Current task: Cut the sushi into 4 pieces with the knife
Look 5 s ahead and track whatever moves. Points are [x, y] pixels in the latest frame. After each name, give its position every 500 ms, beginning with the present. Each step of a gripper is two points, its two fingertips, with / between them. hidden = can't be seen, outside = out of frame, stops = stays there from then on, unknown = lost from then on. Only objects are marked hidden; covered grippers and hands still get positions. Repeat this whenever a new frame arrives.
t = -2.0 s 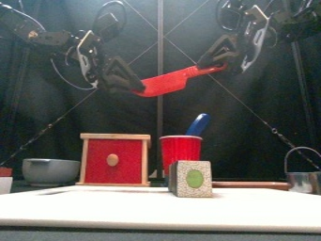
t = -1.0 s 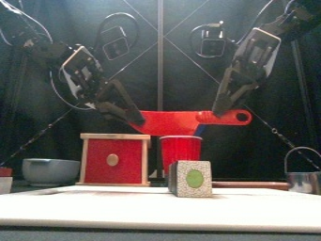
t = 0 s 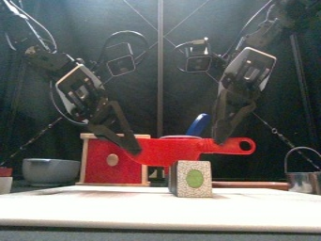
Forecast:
red plastic knife: [188, 150] [190, 139] [196, 147] [196, 147] [197, 148] [198, 151] [201, 171] [200, 175] [197, 174] [192, 142] [198, 145]
toy sushi piece: [183, 178] [183, 178] [184, 178] [185, 178] [185, 178] [185, 178] hidden hidden hidden [177, 182] [177, 182]
left gripper: [138, 153]/[137, 150] [143, 143]/[141, 141] [149, 151]/[147, 149] [148, 151]/[146, 148] [148, 152]/[146, 150] [148, 155]/[146, 152] [149, 176]/[147, 173] [149, 181]/[147, 178] [149, 181]/[147, 178] [145, 149]/[144, 146] [148, 151]/[146, 148]
right gripper: [218, 143]/[217, 141] [220, 132]/[218, 129] [226, 139]/[225, 137] [226, 140]/[224, 137] [227, 141]/[225, 139] [229, 144]/[227, 141] [232, 165]/[229, 162] [230, 169]/[228, 166] [224, 168]/[222, 165] [220, 134]/[218, 131] [229, 138]/[226, 135]

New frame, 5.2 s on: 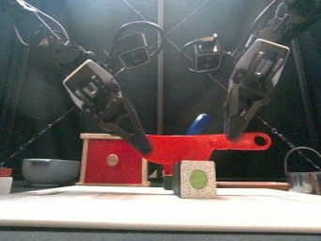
red plastic knife: [201, 147] [203, 147] [203, 143] [206, 144] [206, 147] [207, 164] [209, 176] [204, 168] [200, 147] [206, 142] [212, 143]
toy sushi piece: [197, 179] [199, 179] [203, 179] [205, 180] stops
toy sushi piece: [193, 179] [194, 179] [197, 179] [198, 179] [202, 179] stops
left gripper: [149, 152]/[147, 149] [150, 151]/[148, 149] [151, 151]/[149, 149] [153, 149]/[151, 147] [152, 153]/[150, 151] [152, 173]/[150, 170] [153, 184]/[151, 181] [153, 179]/[151, 176] [149, 161]/[147, 158] [153, 151]/[151, 148] [157, 149]/[155, 146]
right gripper: [232, 140]/[230, 137] [236, 141]/[233, 138] [236, 134]/[234, 132] [241, 139]/[238, 137] [242, 143]/[239, 140] [243, 156]/[240, 153] [244, 170]/[241, 167] [234, 161]/[232, 158] [229, 136]/[227, 134] [241, 133]/[238, 130] [250, 137]/[247, 135]

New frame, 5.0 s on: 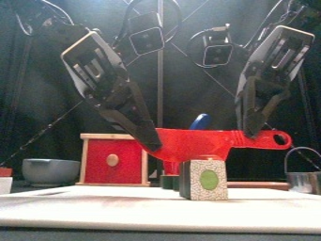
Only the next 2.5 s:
red plastic knife: [212, 143] [212, 142] [214, 143] [218, 176] [216, 176] [213, 175]
left gripper: [157, 149]/[155, 146] [156, 148]/[153, 145] [157, 150]/[154, 147] [159, 186]/[156, 183] stops
right gripper: [250, 137]/[247, 135] [250, 136]/[247, 134] [255, 137]/[251, 135] [259, 169]/[255, 166] [256, 170]/[252, 167] [248, 169]/[245, 166]

